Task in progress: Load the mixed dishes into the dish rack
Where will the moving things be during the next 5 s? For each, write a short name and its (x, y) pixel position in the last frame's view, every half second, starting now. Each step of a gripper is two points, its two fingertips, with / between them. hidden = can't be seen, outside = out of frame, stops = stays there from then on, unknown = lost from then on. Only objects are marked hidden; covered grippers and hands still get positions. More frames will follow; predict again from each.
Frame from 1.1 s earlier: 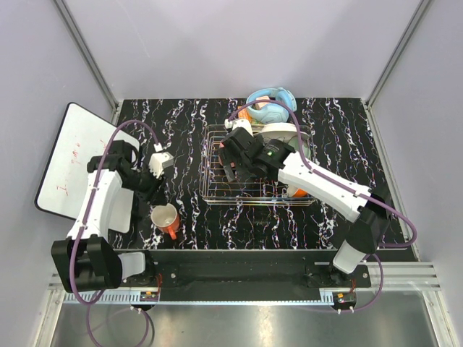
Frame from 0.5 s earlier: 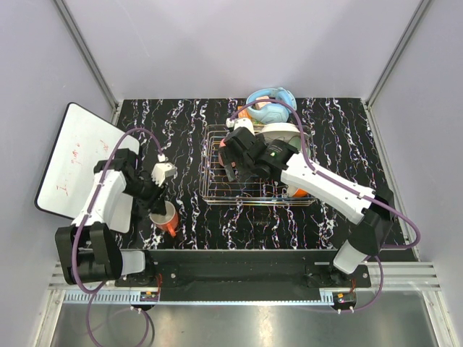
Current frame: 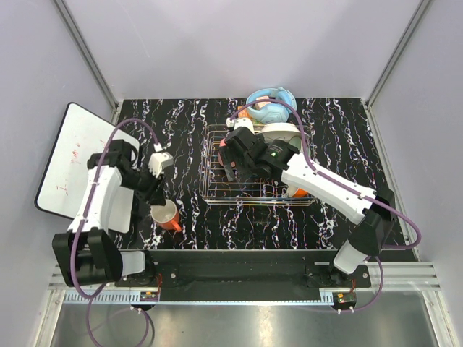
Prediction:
orange mug: (166, 216) (166, 216) (166, 216) (170, 210) (186, 184) (198, 153) (198, 135) (199, 133) (201, 137) (203, 141) (202, 142)
robot's left gripper: (162, 199)/(166, 203) (159, 201)/(164, 205) (155, 200)/(163, 207) (159, 207)/(159, 207) (177, 181)/(177, 181) (192, 144)/(192, 144) (193, 127)/(193, 127) (196, 131)/(196, 131) (201, 137)/(201, 137) stops
robot's right gripper: (231, 171)/(255, 163) (232, 173)/(256, 164) (233, 174)/(257, 166) (234, 174)/(256, 166) (229, 172)/(254, 165) (225, 150)/(242, 156) (216, 139)/(224, 148) (215, 131)/(216, 144) (212, 128)/(211, 142) (209, 127)/(208, 141) (205, 133)/(205, 146)

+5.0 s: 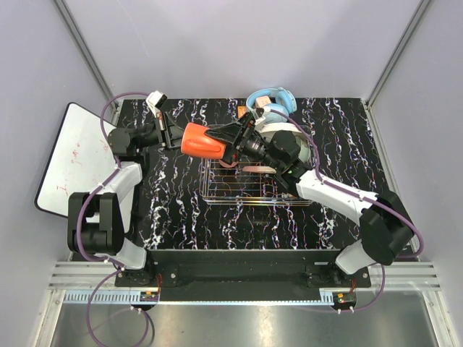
orange mug: (203, 142) (205, 146) (216, 156) (224, 161) (226, 168) (227, 175) stops
robot's left gripper: (200, 138)/(200, 138) (198, 139)/(197, 138) (171, 141)/(168, 136) (169, 145)/(165, 138) (169, 150)/(165, 144) (168, 154)/(164, 147) (167, 153)/(164, 148) (188, 133)/(183, 127) (231, 86)/(221, 94) (223, 125)/(197, 153) (272, 124)/(259, 127)
robot's right gripper: (206, 132)/(206, 146) (205, 139)/(208, 150) (212, 138)/(227, 143) (217, 156)/(236, 154) (219, 164)/(237, 159) (221, 173)/(238, 167) (218, 174)/(238, 166) (218, 164)/(240, 154) (260, 106)/(293, 100) (281, 127)/(310, 121) (283, 146)/(309, 138)

